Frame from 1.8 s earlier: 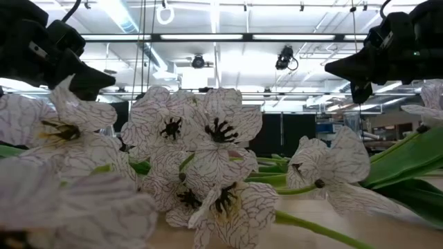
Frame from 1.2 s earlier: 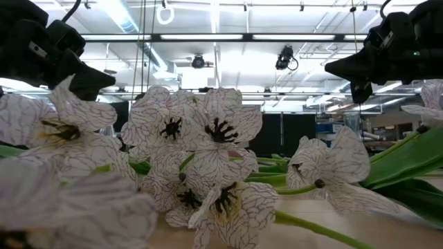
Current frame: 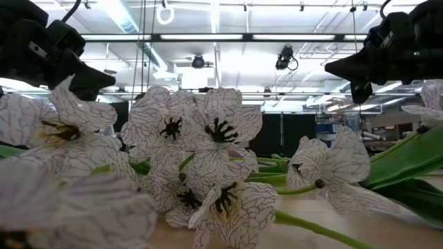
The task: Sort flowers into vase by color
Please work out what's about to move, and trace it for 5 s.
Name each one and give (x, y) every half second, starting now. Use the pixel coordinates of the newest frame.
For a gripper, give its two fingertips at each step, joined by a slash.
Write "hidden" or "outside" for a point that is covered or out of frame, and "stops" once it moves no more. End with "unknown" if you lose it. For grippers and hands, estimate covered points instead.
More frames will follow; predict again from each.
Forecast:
robot's left gripper: (113, 84)/(112, 83) (113, 84)/(112, 83) (113, 84)/(112, 83) (113, 84)/(112, 83) (113, 84)/(112, 83) (113, 84)/(112, 83) (117, 86)/(117, 86) (123, 41)/(123, 40) (126, 41)/(126, 41) (94, 71)/(95, 71) (92, 111)/(93, 111)
robot's right gripper: (324, 67)/(324, 68) (324, 67)/(324, 68) (324, 67)/(324, 68) (339, 15)/(339, 15) outside outside outside outside outside outside outside

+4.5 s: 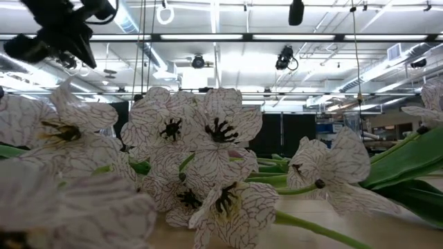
robot's left gripper: (94, 71)/(95, 71) (92, 111)/(93, 111) (134, 122)/(157, 123) (76, 134)/(123, 140) (68, 157)/(113, 159) (74, 170)/(110, 168) (77, 170)/(102, 169) (85, 169)/(97, 169) (101, 163)/(103, 163) (187, 80)/(187, 79) (230, 11)/(230, 11)

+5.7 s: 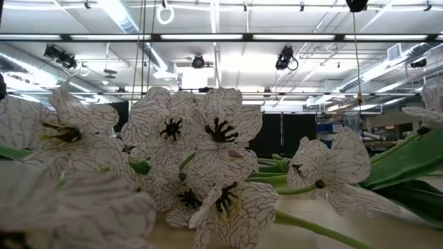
yellow tulip: hidden hidden (132, 17) (129, 36) (114, 43) (108, 46) (107, 49) (107, 50) (110, 49) (112, 45) (110, 42)
robot's left gripper: outside (146, 1)/(147, 1) (144, 17)/(144, 17) (128, 61)/(128, 61) (110, 70)/(110, 70) (110, 72)/(110, 72) (109, 75)/(109, 75) (109, 76)/(109, 76) (112, 74)/(112, 74) (111, 72)/(111, 72) (113, 63)/(113, 63)

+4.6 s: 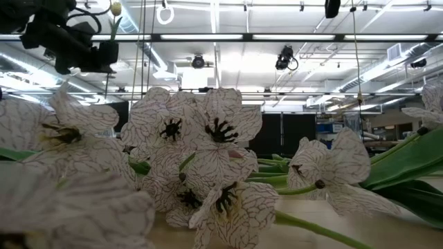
yellow tulip: (112, 44) (110, 42) (110, 53) (104, 52) (102, 53) (96, 51) (106, 55) (105, 54) (104, 53) (98, 86) (98, 86)
robot's left gripper: (112, 70)/(112, 70) (110, 72)/(110, 72) (107, 75)/(107, 75) (107, 82)/(107, 82) (107, 80)/(107, 80) (106, 79)/(106, 79) (107, 84)/(107, 84) (107, 83)/(107, 83) (106, 83)/(108, 83) (103, 85)/(111, 85) (101, 92)/(110, 92)

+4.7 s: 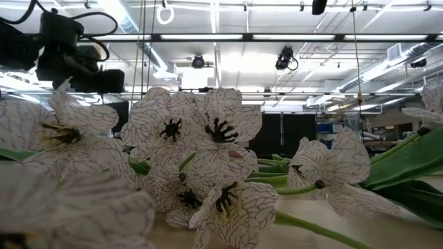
robot's left gripper: (104, 89)/(113, 90) (99, 86)/(108, 87) (72, 76)/(92, 80) (82, 59)/(105, 46) (111, 24)/outside outside outside (79, 34)/(83, 7) outside (117, 1)/outside (135, 50)/(139, 29)
robot's right gripper: outside outside outside outside outside outside outside outside (281, 9)/(281, 10) (263, 30)/(263, 31) (271, 35)/(271, 37)

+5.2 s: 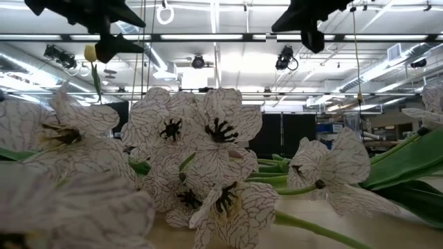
robot's left gripper: (144, 52)/(145, 27) (101, 88)/(104, 53) (100, 108)/(121, 78) (103, 107)/(133, 80) (115, 90)/(125, 51) (116, 84)/(125, 43) (134, 66)/(141, 22) (138, 67)/(145, 23) (139, 67)/(146, 25) (138, 67)/(146, 24) (136, 65)/(143, 21)
robot's right gripper: (273, 28)/(274, 30) (305, 53)/(306, 54) (357, 78)/(359, 78) (383, 103)/(385, 102) (304, 79)/(306, 80) (321, 63)/(337, 70) (302, 140)/(355, 154) (295, 131)/(341, 149) (262, 160)/(310, 184) (302, 164)/(332, 178) (273, 155)/(296, 168)

